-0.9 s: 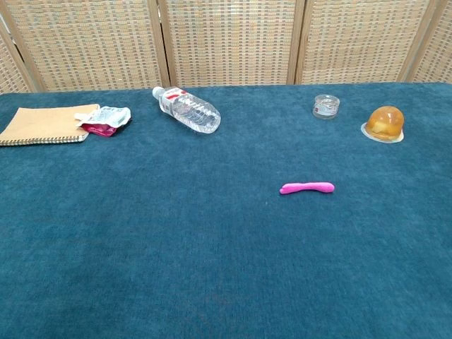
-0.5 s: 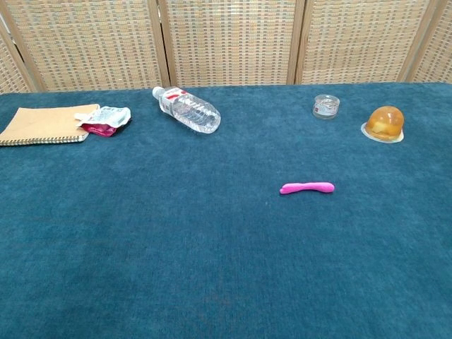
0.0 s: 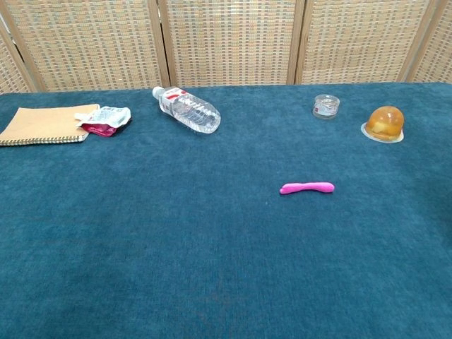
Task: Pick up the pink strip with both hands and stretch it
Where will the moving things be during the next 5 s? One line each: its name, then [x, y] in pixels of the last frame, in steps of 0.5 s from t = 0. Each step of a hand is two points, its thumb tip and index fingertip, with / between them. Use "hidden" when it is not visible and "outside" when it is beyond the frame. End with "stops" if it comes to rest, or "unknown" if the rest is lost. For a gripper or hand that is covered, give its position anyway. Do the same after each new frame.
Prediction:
pink putty strip: [307, 187] [307, 187] [307, 187] [307, 188] [306, 191] [303, 188] [282, 168] [230, 147] [182, 131] [169, 126] [174, 127]
left robot hand: outside outside outside outside outside outside outside outside [3, 116]/[0, 60] [60, 126]/[70, 76] [124, 141]/[140, 100]
right robot hand: outside [362, 160]/[348, 143] [333, 182]/[324, 169] [319, 193]/[314, 183] [318, 195]/[315, 186] [315, 190]/[313, 183] [296, 170]/[296, 162] [245, 150]/[245, 143] [195, 134]/[197, 127] [183, 128]/[184, 121] [188, 129]/[189, 122]

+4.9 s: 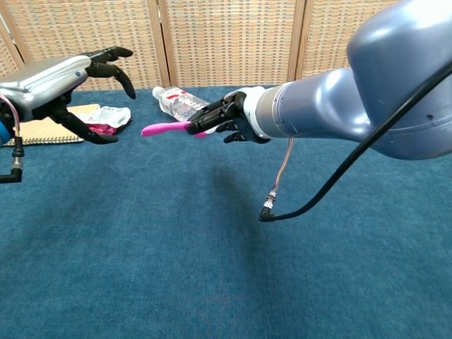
pink putty strip: [173, 127] [176, 127] [181, 131] [183, 131] [183, 130] [183, 128] [183, 128] [184, 128] [186, 127] [188, 120] [190, 106]
left robot hand: [117, 139]/[134, 97] [152, 147]/[164, 112] [167, 142]/[173, 115] [167, 143]/[174, 121] [171, 140]/[177, 121] [174, 137]/[178, 121] [174, 133]/[177, 124] [174, 130]/[177, 124] [176, 128]/[179, 122] [173, 119]/[176, 114] [162, 99]/[165, 94]
right robot hand: [187, 129]/[189, 122] [190, 128]/[191, 121] [194, 131]/[195, 124] [195, 131]/[196, 125] [195, 130]/[196, 123] [195, 129]/[196, 122] [197, 129]/[197, 123] [199, 131]/[199, 124] [203, 131]/[203, 124] [213, 126]/[213, 119] [234, 122]/[233, 116]

